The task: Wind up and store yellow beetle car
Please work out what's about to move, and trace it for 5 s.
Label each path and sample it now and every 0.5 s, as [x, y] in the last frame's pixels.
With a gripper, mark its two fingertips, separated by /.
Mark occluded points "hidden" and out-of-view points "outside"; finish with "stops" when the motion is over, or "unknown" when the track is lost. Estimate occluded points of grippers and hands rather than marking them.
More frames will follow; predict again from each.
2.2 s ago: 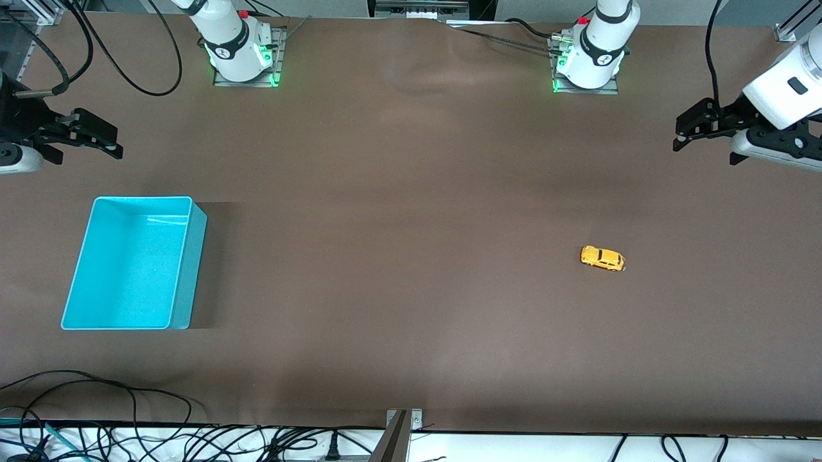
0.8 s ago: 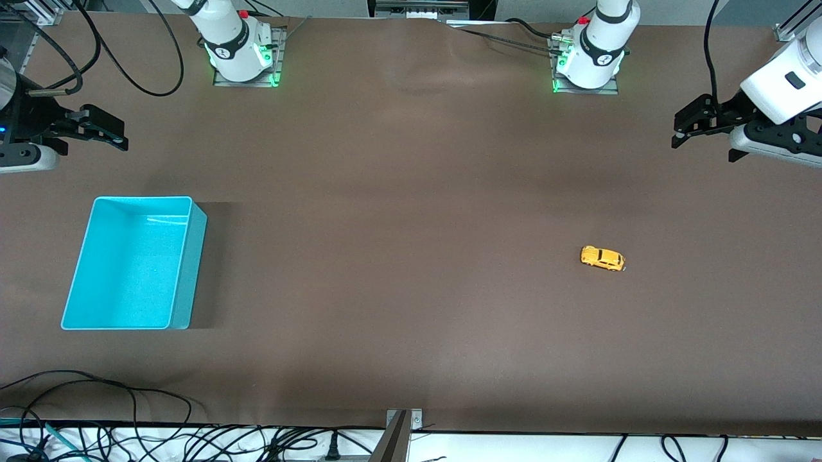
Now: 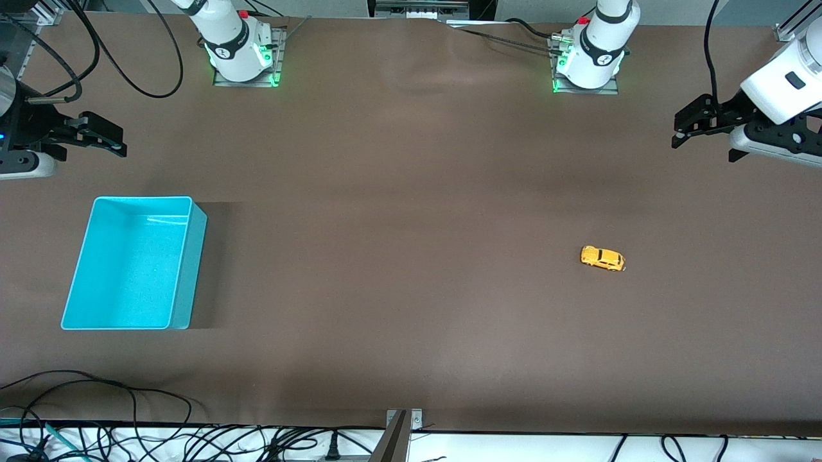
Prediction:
robot's left gripper: [676, 143]/[728, 156] [676, 143]/[728, 156] [677, 144]/[729, 156] [661, 162]/[708, 174] [646, 182]/[680, 211] [635, 220]/[650, 257] [611, 239]/[613, 274] [604, 235]/[602, 267] [603, 242]/[602, 272] [604, 247]/[604, 263] [607, 242]/[607, 257]
robot's right gripper: [67, 155]/[122, 152] [63, 157]/[117, 154] [65, 160]/[119, 157] [66, 168]/[120, 165] [60, 168]/[114, 166] [71, 172]/[124, 170] [71, 173]/[125, 171] [78, 183]/[132, 178] stops

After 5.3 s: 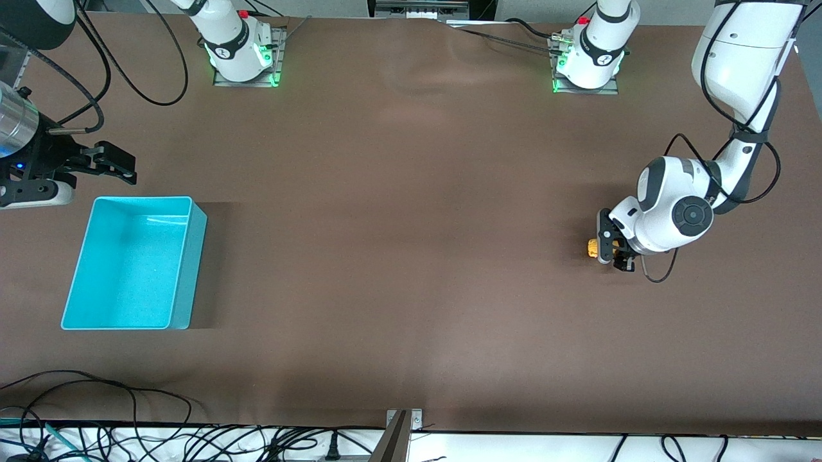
yellow toy beetle car: [609, 249] [627, 249] [644, 250] [669, 252] [689, 253] [683, 252] [616, 250] [455, 249] [239, 255] [234, 260] [234, 261]
robot's left gripper: [612, 242]/[612, 258] [618, 242]/[619, 258] [637, 243]/[639, 258] [672, 244]/[674, 260] [692, 246]/[694, 262] [690, 244]/[692, 264] [693, 233]/[694, 267] [707, 223]/[711, 261] [715, 221]/[726, 260] [695, 215]/[719, 253] [696, 187]/[735, 216]
robot's right gripper: [76, 183]/[132, 179] [78, 183]/[133, 179] [78, 183]/[133, 179] [79, 183]/[134, 179] [79, 183]/[135, 179] [77, 185]/[132, 181] [77, 185]/[133, 181] [78, 185]/[133, 181] [78, 185]/[134, 180] [94, 187]/[149, 181] [142, 201]/[193, 192]

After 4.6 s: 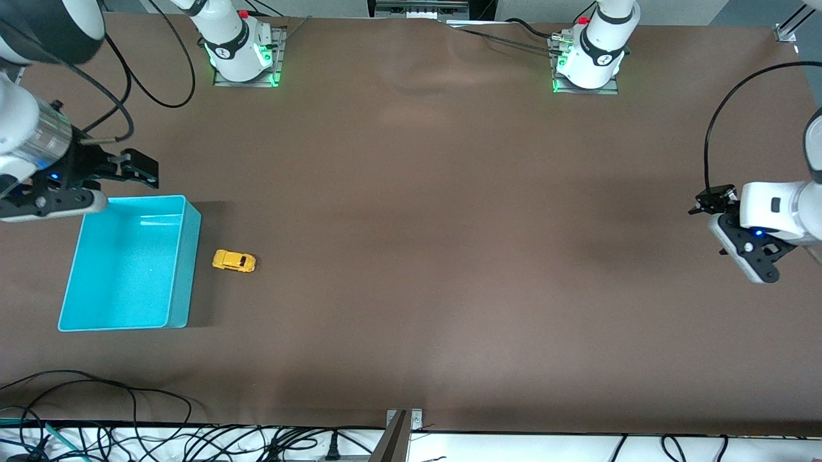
robot's left gripper: [695, 212]/[723, 248] [694, 180]/[736, 206] [677, 138]/[729, 150] [692, 132]/[745, 139] [687, 123]/[740, 128] [682, 122]/[735, 128] [683, 122]/[735, 127] [685, 129]/[737, 133] [690, 131]/[743, 136] [695, 143]/[748, 147] [694, 147]/[748, 150]
robot's right gripper: [100, 189]/[153, 184] [152, 201]/[203, 190] [168, 212]/[216, 199] [194, 245]/[236, 228] [201, 257]/[237, 236] [199, 260]/[230, 236] [205, 272]/[231, 245] [218, 275]/[240, 247] [223, 278]/[243, 250] [229, 273]/[239, 258] [231, 277]/[242, 260]

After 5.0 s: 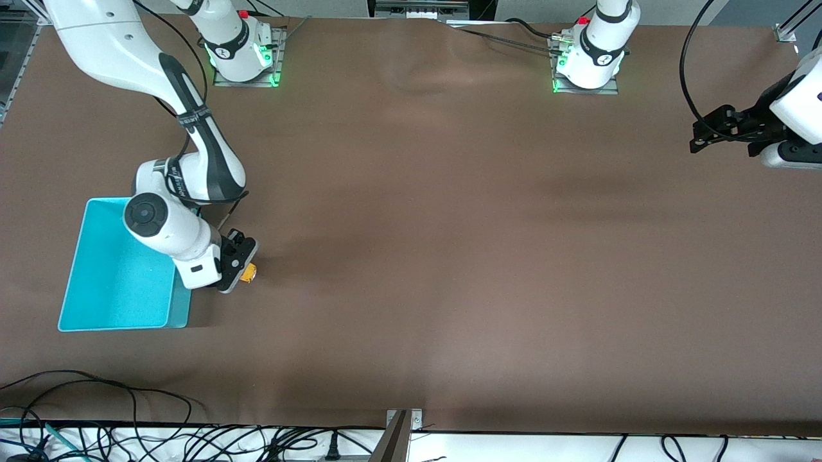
yellow toy beetle car: [235, 269] [194, 276] [158, 276] [147, 275] [148, 274] [151, 273] stops
robot's right gripper: [232, 276]/[242, 260] [201, 281]/[213, 264] [149, 285]/[160, 266] [138, 283]/[146, 264] [149, 283]/[155, 265] [152, 279]/[157, 261] [153, 279]/[158, 262] [148, 288]/[156, 256] [111, 289]/[129, 253] [73, 264]/[106, 229] [95, 245]/[136, 220]

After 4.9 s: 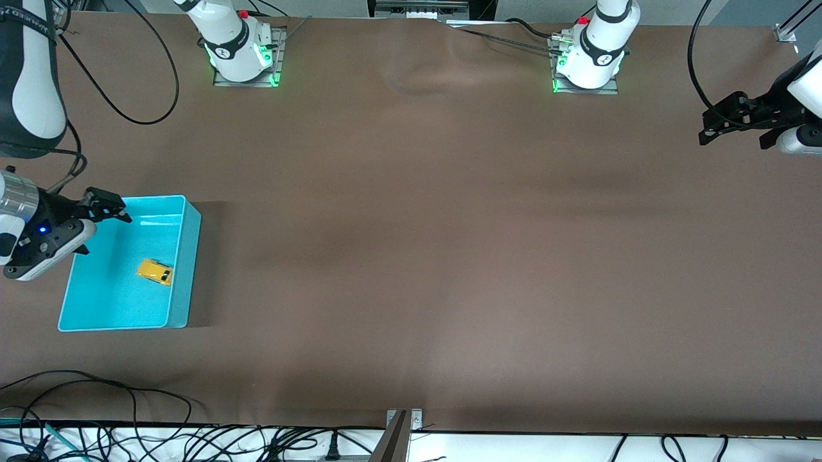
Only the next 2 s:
robot's right gripper: [88, 248]/[127, 220] [104, 229]/[147, 215] [91, 214]/[137, 205] [78, 212]/[124, 208] [88, 204]/[133, 200]

